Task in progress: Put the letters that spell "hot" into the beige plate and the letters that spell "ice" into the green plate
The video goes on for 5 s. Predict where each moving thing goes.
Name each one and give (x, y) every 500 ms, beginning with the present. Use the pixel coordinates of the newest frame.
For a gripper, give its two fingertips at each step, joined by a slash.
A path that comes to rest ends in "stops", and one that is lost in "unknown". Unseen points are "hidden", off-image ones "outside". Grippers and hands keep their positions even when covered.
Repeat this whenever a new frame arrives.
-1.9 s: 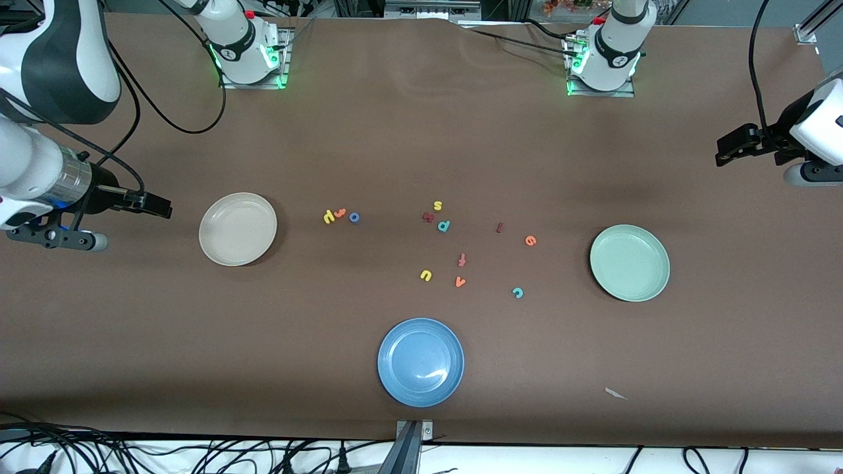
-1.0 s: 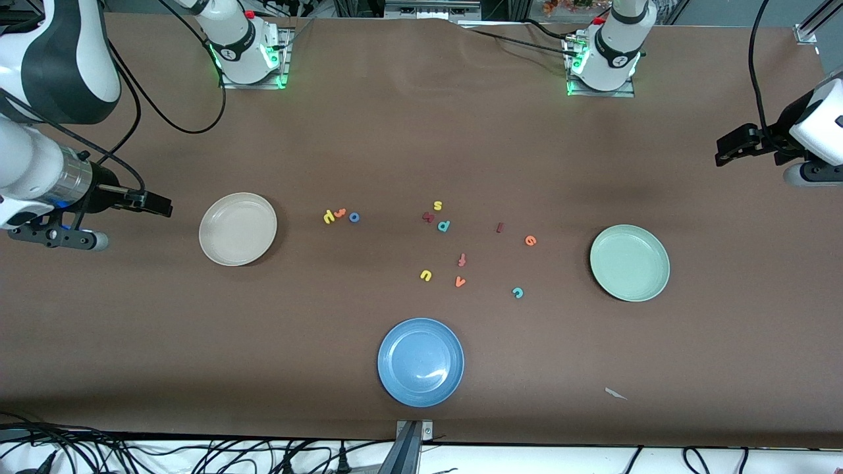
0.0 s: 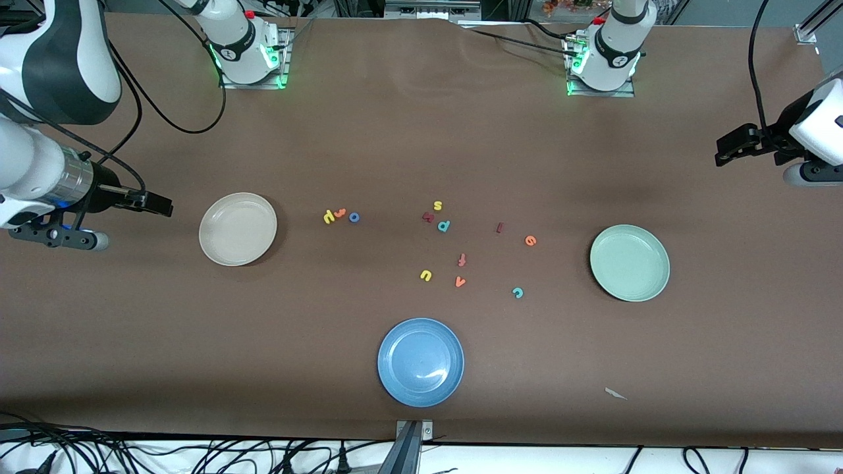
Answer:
orange letter t: (340, 212) (340, 212) (340, 212) (340, 212) (340, 212) (340, 212) (340, 212) (340, 212) (340, 212) (356, 196) (367, 184)
robot's left gripper: (718, 160)/(773, 159) (718, 160)/(773, 159) (703, 164)/(757, 164) (631, 192)/(679, 190) (577, 212)/(620, 211) (529, 217)/(566, 218) (500, 221)/(535, 223) (491, 223)/(525, 226) (489, 226)/(519, 228) (489, 225)/(509, 226) (493, 226)/(503, 226)
robot's right gripper: (125, 204)/(170, 212) (179, 199)/(219, 217) (253, 212)/(282, 236) (280, 214)/(305, 237) (304, 211)/(328, 232) (315, 210)/(339, 227) (317, 212)/(338, 226) (320, 214)/(336, 225) stops

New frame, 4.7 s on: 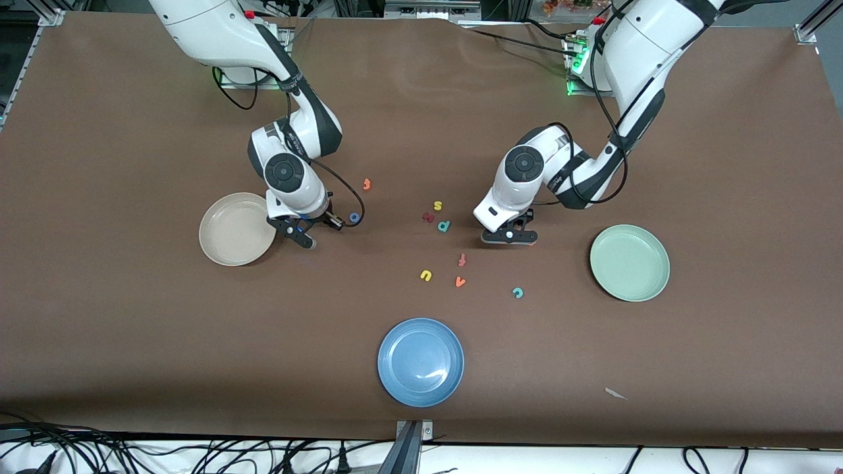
robot's left gripper: (490, 225)/(508, 226) (495, 226)/(501, 226) (499, 229)/(503, 229) (532, 247)/(536, 247) (584, 253)/(588, 253) (622, 253)/(626, 253) (625, 251)/(643, 256) (597, 251)/(634, 254) (558, 253)/(593, 252) (518, 249)/(552, 246) (515, 247)/(547, 242)
robot's right gripper: (325, 218)/(333, 223) (323, 216)/(330, 221) (279, 224)/(288, 228) (214, 236)/(224, 238) (212, 239)/(228, 241) (210, 233)/(247, 237) (277, 203)/(312, 215) (337, 180)/(369, 193) (351, 177)/(379, 188) stops

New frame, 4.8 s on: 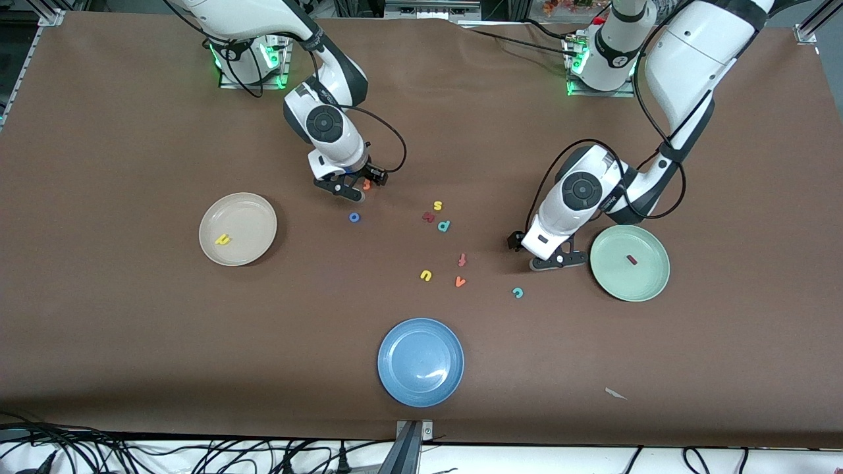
robot's left gripper: (517, 248)/(550, 244) (511, 244)/(539, 240) (516, 245)/(536, 241) (518, 245)/(533, 242) (520, 244)/(532, 242) (521, 244)/(531, 243) (528, 241)/(538, 240) (556, 245)/(567, 244) (601, 249)/(613, 250) (626, 255)/(638, 257) (616, 258)/(649, 261)
robot's right gripper: (358, 174)/(379, 182) (358, 176)/(378, 183) (356, 178)/(376, 185) (359, 179)/(374, 184) (364, 181)/(370, 183) (354, 184)/(360, 186) (314, 196)/(321, 198) (238, 213)/(246, 214) (231, 215)/(238, 215) (231, 216)/(238, 216) (227, 218)/(245, 217)

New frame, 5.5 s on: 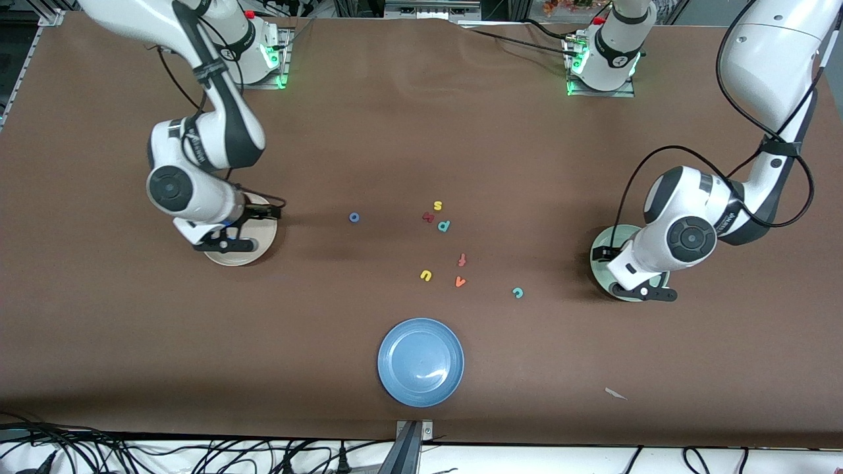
blue letter o: (353, 217) (353, 217) (353, 217) (353, 217) (352, 217) (351, 217) (313, 223) (264, 230) (250, 232) stops
robot's left gripper: (602, 258)/(640, 261) (561, 267)/(598, 265) (534, 279)/(569, 272) (512, 293)/(544, 281) (500, 293)/(532, 280) (500, 293)/(527, 281) (504, 293)/(525, 283) (506, 293)/(522, 286) (510, 293)/(522, 287) stops
robot's right gripper: (239, 216)/(274, 216) (299, 210)/(333, 212) (333, 213)/(365, 214) (340, 213)/(367, 213) (347, 213)/(362, 213) (351, 213)/(359, 213) (316, 215)/(326, 215) (250, 223)/(260, 223) (245, 225)/(254, 224) (230, 229)/(261, 226) (193, 225)/(232, 224)

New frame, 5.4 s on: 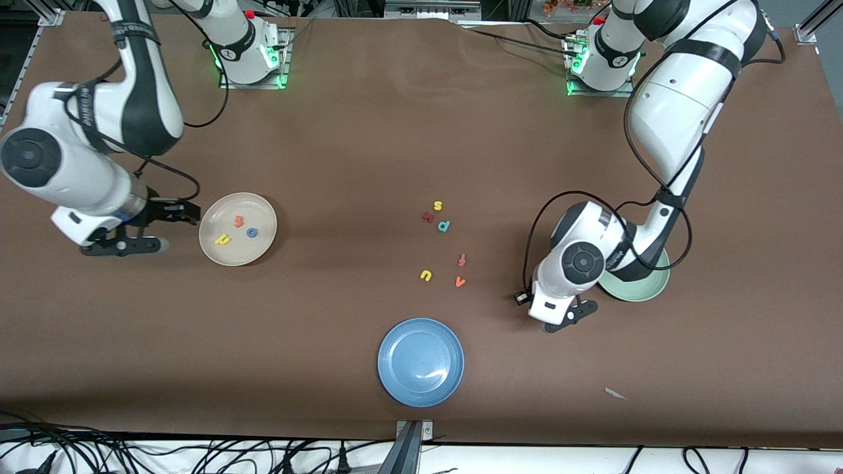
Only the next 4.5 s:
robot's left gripper: (527, 295)/(535, 291) (571, 285)/(580, 282) (612, 275)/(622, 274) (618, 273)/(627, 273) (618, 269)/(639, 268) (628, 269)/(665, 266) (647, 268)/(685, 264) (654, 265)/(693, 262) (670, 251)/(710, 251) (685, 216)/(729, 215)
robot's right gripper: (151, 223)/(194, 221) (112, 219)/(158, 217) (96, 207)/(143, 207) (91, 208)/(139, 209) (85, 204)/(132, 206) (86, 203)/(133, 205) (97, 209)/(143, 211) (113, 209)/(158, 212) stops

